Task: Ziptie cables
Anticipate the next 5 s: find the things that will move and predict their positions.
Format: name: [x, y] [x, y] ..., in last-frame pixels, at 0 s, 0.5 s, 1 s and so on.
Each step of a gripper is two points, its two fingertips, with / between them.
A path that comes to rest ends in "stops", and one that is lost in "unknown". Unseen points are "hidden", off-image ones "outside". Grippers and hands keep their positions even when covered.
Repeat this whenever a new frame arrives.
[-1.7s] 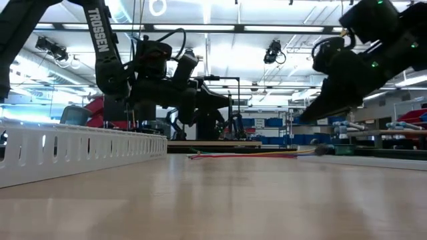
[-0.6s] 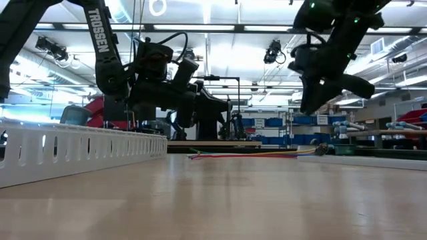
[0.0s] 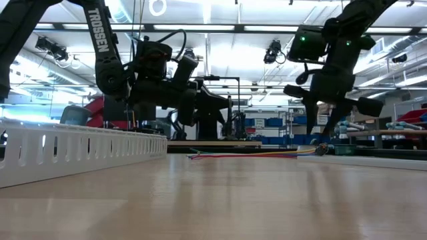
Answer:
multicolored cable bundle with black connector: [262, 153] [257, 151] [253, 148] [248, 145] [229, 150] [223, 155] [223, 155] [222, 155] [217, 155] [212, 154] [210, 154]
black zip tie: [230, 116] [232, 116] [234, 115] [237, 115] [231, 125] [230, 132] [223, 135] [212, 137] stops
robot's left gripper: [233, 103]/[233, 103] [234, 103]/[234, 103] [234, 102]/[234, 102] [241, 100]/[241, 100] [239, 111]/[239, 111] [236, 122]/[236, 122] [230, 131]/[230, 131] [220, 125]/[220, 125] [216, 130]/[216, 130] [218, 125]/[218, 125] [217, 125]/[217, 125]
robot's right gripper: [322, 140]/[311, 137] [327, 156]/[316, 154] [288, 123]/[287, 122] [251, 130]/[250, 129] [229, 130]/[226, 127] [256, 132]/[249, 128] [245, 147]/[240, 145] [244, 158]/[243, 157] [240, 153]/[240, 153] [218, 139]/[217, 138] [247, 135]/[242, 135]

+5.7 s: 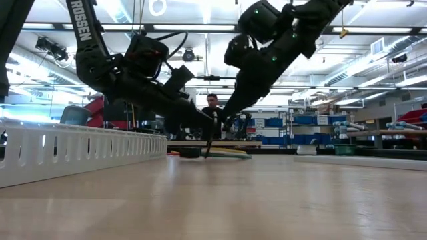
black zip tie: [211, 137] [214, 138] [213, 132] [214, 126] [214, 126] [214, 126] [215, 127] [216, 128] [219, 133] stops
robot's left gripper: [218, 124]/[218, 124] [217, 128]/[217, 128] [216, 127]/[216, 127] [221, 114]/[221, 114] [220, 115]/[220, 115] [220, 117]/[220, 117] [219, 117]/[220, 118] [219, 114]/[221, 117] [200, 122]/[201, 122] [195, 132]/[194, 132] [201, 146]/[202, 145]
robot's right gripper: [220, 113]/[220, 114] [221, 115]/[221, 117] [232, 107]/[232, 109] [230, 102]/[229, 105] [222, 102]/[221, 105] [216, 107]/[216, 109] [216, 108]/[216, 108] [218, 113]/[218, 113] stops

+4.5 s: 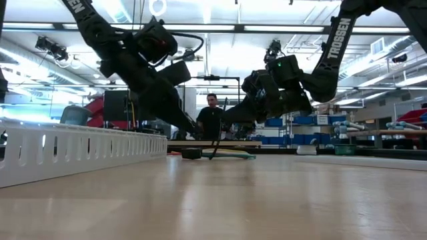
multicolored cable bundle with black connector: [213, 154] [213, 154] [214, 154] [211, 149] [206, 145] [203, 152] stops
black zip tie: [219, 133] [219, 133] [218, 132] [222, 133] [229, 135] [240, 131] stops
robot's left gripper: [195, 132]/[194, 132] [201, 146]/[202, 145] [195, 157]/[195, 158] [192, 142]/[192, 142] [175, 128]/[175, 128] [179, 139]/[178, 140] [216, 118]/[219, 119] [238, 121]/[244, 120] [244, 114]/[247, 113] [244, 115]/[246, 115] [242, 122]/[243, 121]
robot's right gripper: [221, 116]/[221, 116] [220, 114]/[220, 114] [220, 114]/[220, 114] [225, 121]/[225, 121] [241, 115]/[241, 115] [243, 111]/[243, 111] [241, 111]/[241, 111] [239, 110]/[239, 110] [238, 109]/[238, 109] stops

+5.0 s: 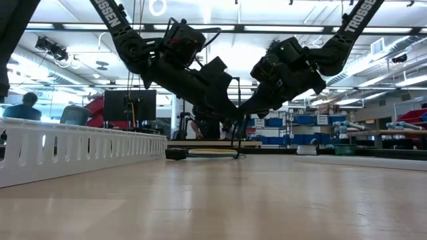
robot's left gripper: [242, 122]/[243, 121] [235, 131]/[236, 130] [235, 130]/[236, 129] [237, 129]/[238, 129] [242, 121]/[243, 121] [243, 119]/[244, 118] [243, 118]/[244, 117] [246, 112]/[247, 112] [246, 113]/[248, 112] [247, 109]/[250, 107] [247, 111]/[247, 111]
robot's right gripper: [235, 107]/[235, 107] [229, 94]/[229, 94] [240, 117]/[240, 117] [276, 140]/[276, 140] [251, 110]/[251, 110] [241, 100]/[240, 103] stops

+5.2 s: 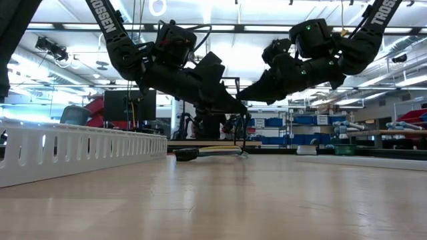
black zip tie: [242, 123] [239, 126] [235, 129] [229, 128] [224, 130] stops
robot's left gripper: [247, 111]/[248, 110] [244, 120]/[244, 119] [242, 126]/[242, 126] [234, 120]/[233, 119] [225, 127]/[224, 126] [225, 126]/[224, 126] [226, 125]/[226, 125] stops
robot's right gripper: [235, 94]/[235, 94] [233, 83]/[233, 83] [241, 108]/[241, 108] [237, 95]/[237, 95] [222, 110]/[222, 110] [223, 119]/[221, 120] [222, 117]/[219, 118] [219, 115]/[219, 115] [224, 120]/[222, 122] [223, 109]/[219, 111] [218, 113]/[218, 113]

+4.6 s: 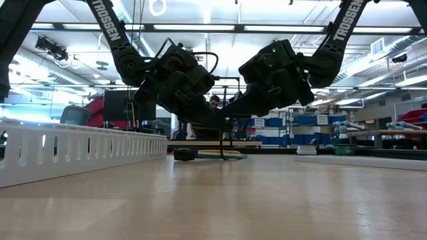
robot's left gripper: [228, 126]/[228, 126] [229, 127]/[229, 127] [231, 129]/[231, 129] [229, 139]/[229, 139] [221, 122]/[221, 121] [218, 121]/[218, 121] [222, 121]/[222, 121] [226, 126]/[226, 126] [229, 125]/[228, 122] [229, 127]/[228, 120] [203, 117]/[202, 112]
robot's right gripper: [222, 109]/[219, 111] [218, 112]/[218, 112] [220, 91]/[220, 91] [224, 78]/[224, 78] [232, 98]/[232, 98] [220, 100]/[219, 101] [217, 101]/[216, 102] [217, 106]/[216, 107] [216, 108]/[216, 108] [216, 110]/[216, 110] [217, 113]/[217, 113]

